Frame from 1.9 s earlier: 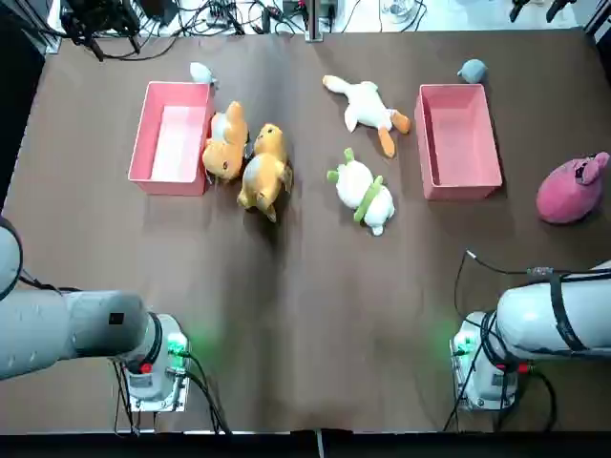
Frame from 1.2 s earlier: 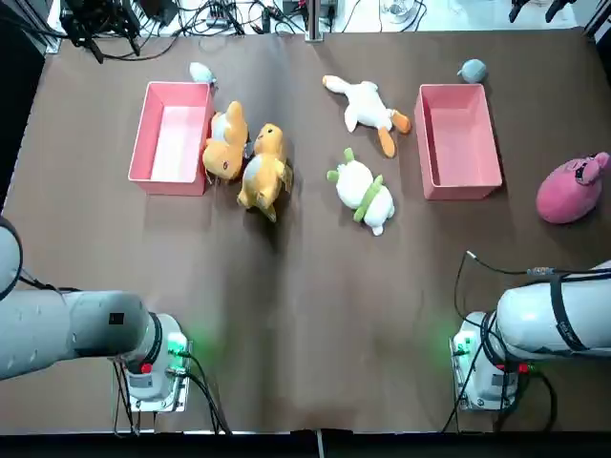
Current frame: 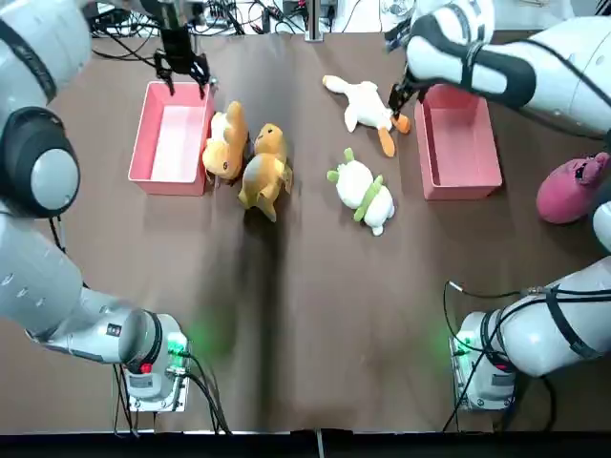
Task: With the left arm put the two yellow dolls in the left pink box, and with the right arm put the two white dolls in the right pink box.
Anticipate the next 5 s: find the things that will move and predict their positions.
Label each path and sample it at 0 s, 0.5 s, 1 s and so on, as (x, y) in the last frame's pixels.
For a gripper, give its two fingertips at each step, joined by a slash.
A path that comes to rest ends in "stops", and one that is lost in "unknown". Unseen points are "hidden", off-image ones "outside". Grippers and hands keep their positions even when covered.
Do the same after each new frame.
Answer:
yellow plush doll: (225, 143) (225, 143) (225, 143) (225, 145) (222, 140) (204, 133) (169, 131) (156, 132) (167, 134) (165, 131) (163, 130)
white plush doll with green scarf: (364, 192) (364, 192) (364, 192) (364, 192) (365, 191) (388, 177) (435, 149) (457, 144) (461, 159) stops
left gripper: (173, 94)/(203, 98) (201, 113)/(229, 119) (217, 127)/(242, 135) (219, 133)/(236, 138) (218, 125)/(229, 130) (198, 113)/(207, 117) (160, 111)/(169, 112) (145, 116)/(156, 116) (154, 124)/(170, 123) (172, 106)/(196, 107) (218, 115)/(244, 119)
right gripper: (395, 120)/(420, 104) (369, 154)/(387, 137) (348, 188)/(365, 169) (348, 194)/(362, 176) (351, 189)/(362, 175) (379, 169)/(387, 158) (430, 142)/(438, 131) (455, 139)/(463, 128) (460, 157)/(467, 142) (457, 148)/(468, 128) (424, 117)/(439, 97)

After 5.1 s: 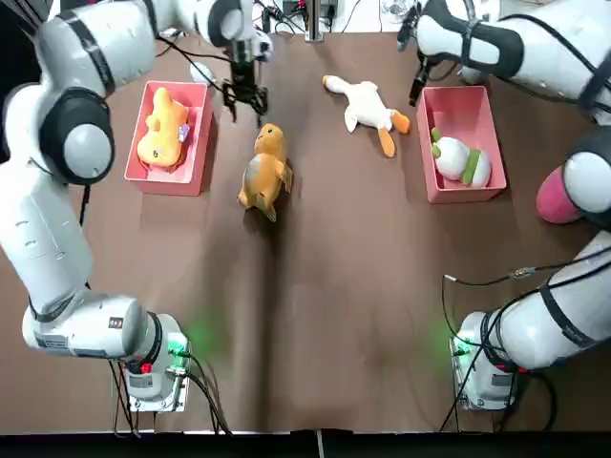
yellow plush doll: (265, 172) (265, 172) (264, 175) (250, 171) (224, 160) (193, 144) (165, 131) (169, 138) (171, 139) (175, 143) (175, 143)
white plush duck with orange feet: (368, 109) (368, 109) (368, 109) (369, 109) (397, 112) (437, 117) (472, 123) (467, 136) (467, 133) stops
left gripper: (234, 121)/(260, 126) (260, 137)/(282, 141) (265, 144)/(280, 148) (253, 140)/(264, 144) (228, 127)/(238, 131) (195, 110)/(207, 114) (168, 95)/(180, 99) (173, 106)/(186, 110) (172, 104)/(188, 109) (150, 74)/(180, 79) (124, 41)/(160, 47)
right gripper: (411, 106)/(427, 87) (382, 93)/(397, 74) (362, 107)/(377, 90) (365, 106)/(374, 95) (394, 108)/(401, 99) (436, 111)/(444, 102) (473, 116)/(480, 108) (462, 133)/(470, 123) (457, 122)/(468, 112) (473, 79)/(490, 67) (492, 36)/(521, 25)

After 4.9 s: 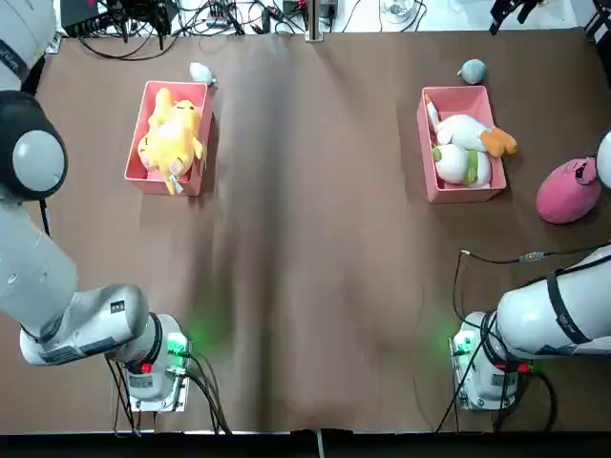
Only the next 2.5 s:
left gripper: (126, 43)/(161, 49) (111, 39)/(149, 41) (95, 55)/(134, 50) (87, 63)/(126, 55) (86, 55)/(125, 47) (85, 46)/(124, 39)
right gripper: (493, 35)/(521, 23) (495, 36)/(526, 29) (505, 23)/(539, 17) (515, 18)/(550, 14) stops

